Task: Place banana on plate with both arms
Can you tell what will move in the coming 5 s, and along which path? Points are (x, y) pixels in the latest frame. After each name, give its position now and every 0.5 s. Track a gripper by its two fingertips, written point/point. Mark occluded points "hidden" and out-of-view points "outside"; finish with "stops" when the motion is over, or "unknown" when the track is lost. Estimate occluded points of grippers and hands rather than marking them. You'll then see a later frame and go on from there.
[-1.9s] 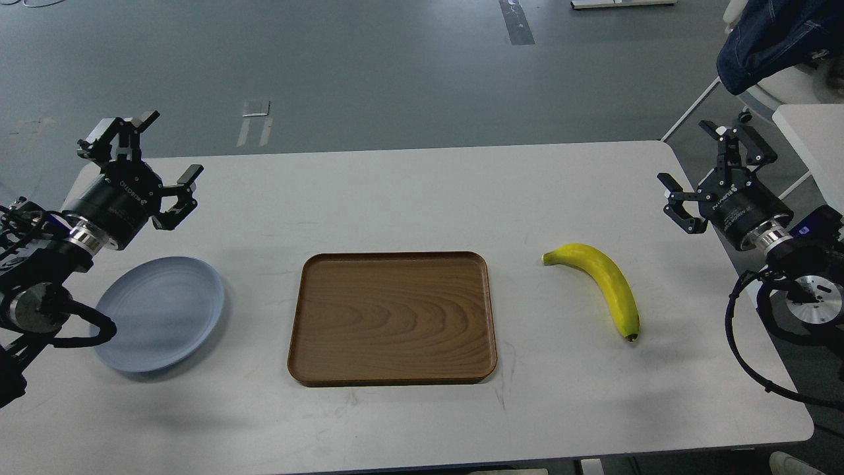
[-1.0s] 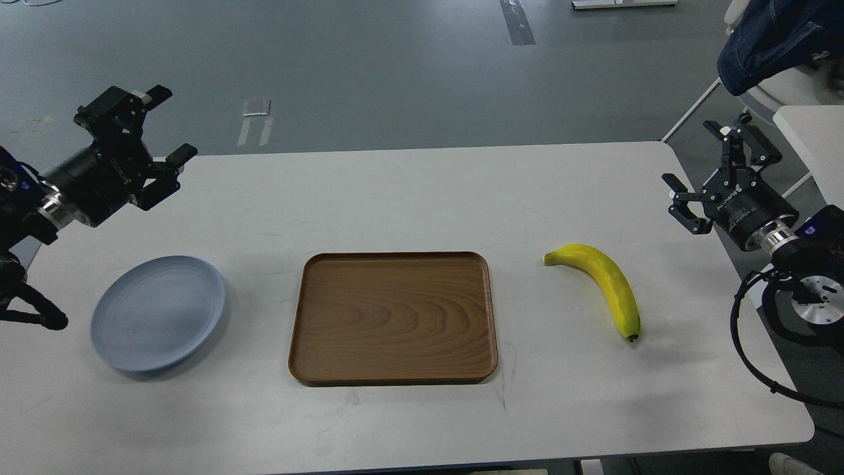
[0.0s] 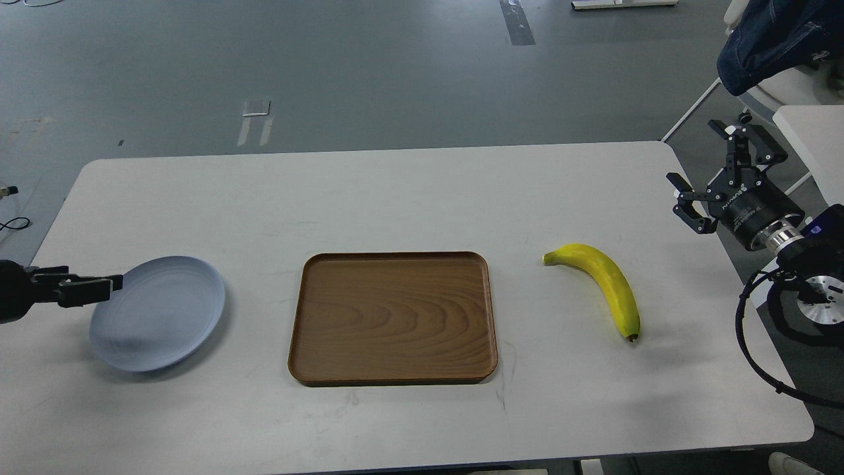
light blue plate: (158, 313) (158, 313) (160, 312) (166, 311) (173, 283) (265, 234) (377, 275) (405, 293) (409, 300) (417, 304) (419, 313)
robot's left gripper: (120, 281)/(70, 275) (115, 310)/(66, 312) (117, 317)/(83, 319) (116, 310)/(116, 310) (118, 275)/(118, 275) (220, 203)/(220, 203) (357, 243)/(357, 243) (368, 253)/(368, 253) (377, 262)/(377, 262) (383, 266)/(382, 266) (401, 261)/(366, 250)
robot's right gripper: (718, 121)/(676, 169) (723, 120)/(681, 168) (721, 121)/(680, 169) (722, 121)/(680, 169) (722, 120)/(680, 169) (724, 121)/(682, 169) (772, 114)/(727, 164) (783, 118)/(738, 168) stops

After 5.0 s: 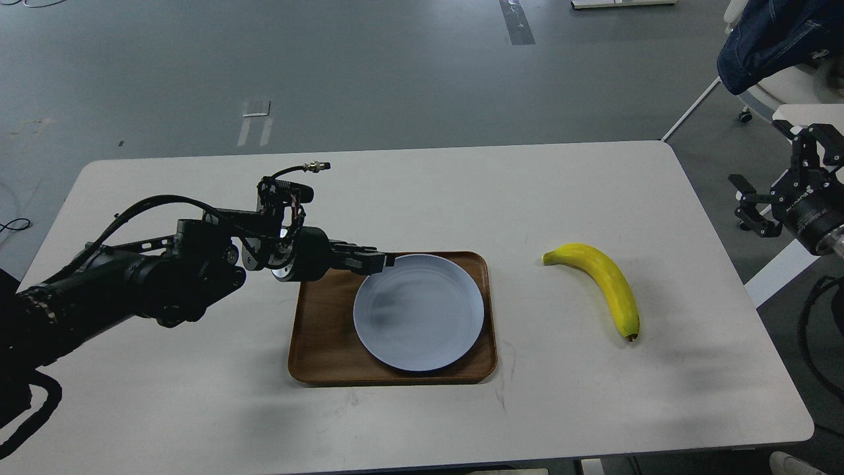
yellow banana: (605, 280) (605, 280) (605, 280) (605, 280) (605, 280) (605, 280) (607, 273) (517, 235) (446, 265) (423, 287) (423, 299)
robot's left gripper: (400, 263)/(365, 253) (306, 79)/(310, 127) (168, 113)/(210, 160) (164, 109)/(206, 156) (157, 102)/(201, 149) (156, 98)/(201, 146) (155, 97)/(200, 145) (153, 93)/(198, 141) stops
robot's right gripper: (784, 121)/(739, 171) (780, 121)/(735, 171) (736, 148)/(712, 199) (616, 169)/(646, 189) (599, 261)/(639, 254) (602, 284)/(623, 280) (609, 278)/(614, 277) (524, 215)/(529, 213) (453, 268)/(458, 263) (428, 292)/(436, 285) (422, 304)/(454, 277)

